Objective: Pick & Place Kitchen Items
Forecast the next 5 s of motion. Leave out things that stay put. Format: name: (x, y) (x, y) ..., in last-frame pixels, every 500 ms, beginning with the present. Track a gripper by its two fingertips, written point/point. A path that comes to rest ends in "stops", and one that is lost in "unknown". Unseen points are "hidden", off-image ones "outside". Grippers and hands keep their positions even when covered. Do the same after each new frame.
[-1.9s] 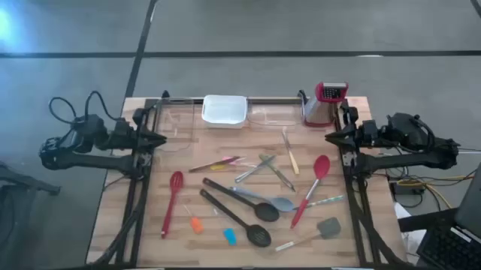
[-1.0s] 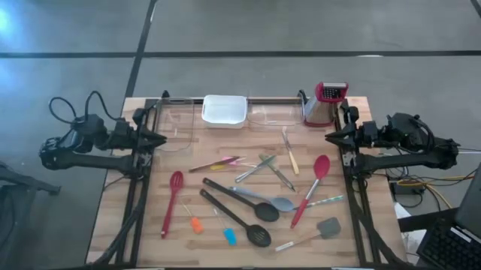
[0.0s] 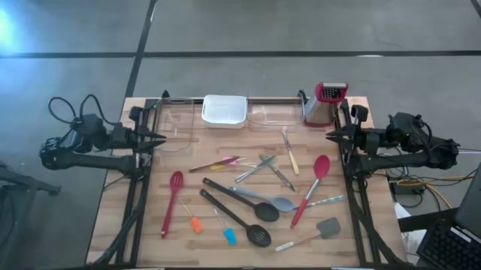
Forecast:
robot's left gripper: (178, 141)/(178, 144) (178, 141)/(178, 144) (178, 140)/(178, 144) (178, 140)/(178, 143) (180, 137)/(180, 140) (185, 139)/(185, 142) (197, 146)/(197, 149) (203, 148)/(204, 152) (204, 150)/(205, 160) (204, 157)/(204, 166) (207, 161)/(208, 170)
robot's right gripper: (324, 139)/(324, 137) (326, 145)/(326, 142) (307, 131)/(307, 129) (290, 132)/(290, 130) (279, 139)/(280, 138) (272, 147)/(273, 146) (270, 151)/(270, 149) (271, 148)/(272, 146) stops

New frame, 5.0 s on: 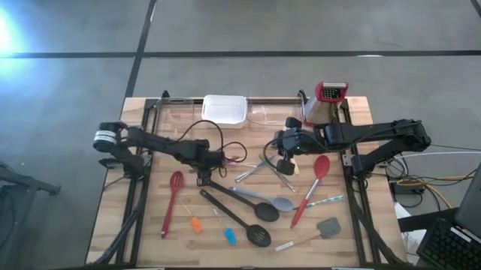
iridescent table knife: (214, 164) (214, 164) (214, 164) (220, 152) (229, 122) (229, 105) (227, 103) (227, 106) stops
robot's left gripper: (207, 161)/(208, 170) (207, 163)/(208, 170) (207, 165)/(207, 167) (212, 154)/(212, 156) (221, 115)/(221, 117) (225, 104)/(225, 106) (221, 104)/(222, 106) (221, 109)/(222, 110) stops

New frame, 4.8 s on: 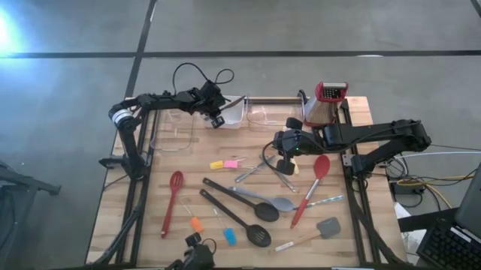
robot's left gripper: (218, 111)/(219, 112) (219, 105)/(222, 111) (209, 104)/(212, 110) (208, 125)/(210, 132) (207, 161)/(206, 170) (197, 190)/(194, 200) (196, 204)/(192, 212) (197, 217)/(193, 224) stops

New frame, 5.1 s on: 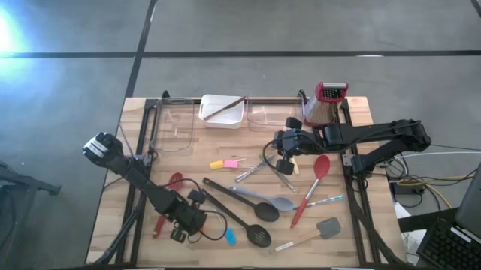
orange silicone brush: hidden hidden hidden hidden hidden (180, 111) (180, 115) (180, 119) (180, 122) (180, 124) (179, 126)
robot's left gripper: (197, 221)/(196, 223) (206, 221)/(205, 222) (207, 185)/(207, 186) (194, 129)/(194, 130) (178, 105)/(179, 106) (178, 109)/(178, 110) (178, 116)/(179, 116) (179, 122)/(180, 122) (180, 123)/(182, 124) (175, 117)/(182, 121) (160, 122)/(167, 127)

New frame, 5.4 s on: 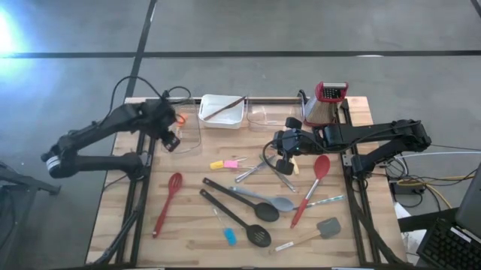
robot's left gripper: (169, 135)/(173, 140) (173, 167)/(174, 173) (171, 162)/(171, 162) (171, 150)/(171, 150) (170, 144)/(170, 144) (180, 150)/(180, 150) (178, 176)/(178, 176) (170, 185)/(173, 189) (168, 193)/(174, 198) (165, 195)/(171, 199) (169, 193)/(171, 194)

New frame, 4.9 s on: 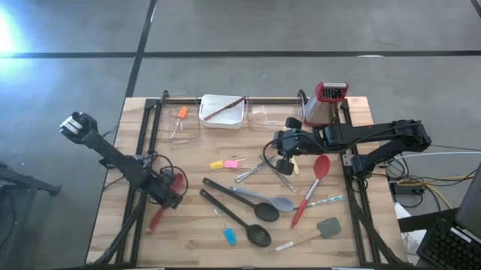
red slotted spoon: (166, 202) (180, 184) (197, 165) (226, 138) (244, 119) (249, 110) (250, 112) (250, 111) (266, 106) (287, 86) (286, 93)
robot's left gripper: (168, 193)/(170, 195) (179, 190)/(180, 191) (208, 153)/(209, 155) (234, 135)/(235, 137) (246, 114)/(247, 116) (251, 109)/(252, 111) (253, 110)/(253, 112) (252, 110)/(253, 112) (251, 108)/(254, 116) (233, 95)/(239, 103) (225, 92)/(231, 100)
robot's right gripper: (272, 147)/(272, 145) (272, 147)/(272, 145) (272, 147)/(272, 145) (270, 146)/(270, 144) (265, 145)/(266, 143) (258, 131)/(263, 123) (248, 126)/(254, 118) (250, 122)/(251, 121) (267, 115)/(268, 113) (290, 103)/(291, 101) (296, 105)/(298, 103)

